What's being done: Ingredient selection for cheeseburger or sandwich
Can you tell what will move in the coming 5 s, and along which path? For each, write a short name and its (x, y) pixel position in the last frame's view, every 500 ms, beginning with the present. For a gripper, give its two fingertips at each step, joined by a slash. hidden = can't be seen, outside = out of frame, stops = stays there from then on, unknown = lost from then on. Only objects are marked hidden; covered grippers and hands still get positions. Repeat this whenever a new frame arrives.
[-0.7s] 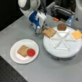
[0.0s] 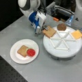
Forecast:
toy bread slice: (49, 32) (46, 30) (43, 27) (38, 27) (33, 32) (30, 35) (29, 39) (28, 44) (27, 48) stops
gripper: (47, 31)/(48, 30) (46, 30)/(46, 30) (42, 26)/(42, 26) (36, 25)/(37, 24) (31, 30)/(32, 30) (28, 33)/(29, 33) (27, 40)/(27, 40) (26, 44)/(27, 44) (25, 46)/(26, 46) (25, 47)/(26, 47) (25, 47)/(26, 47)

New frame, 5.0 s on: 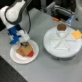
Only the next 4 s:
toy bread slice: (27, 49) (29, 51) (30, 53) (31, 53) stops
gripper: (25, 47)/(26, 47) (24, 47)/(25, 47) (22, 47)/(25, 46) (19, 46)/(24, 46) (16, 44)/(21, 44) (11, 41)/(15, 42) (11, 36)/(16, 39) (19, 34)/(26, 38) (27, 30)/(35, 35)

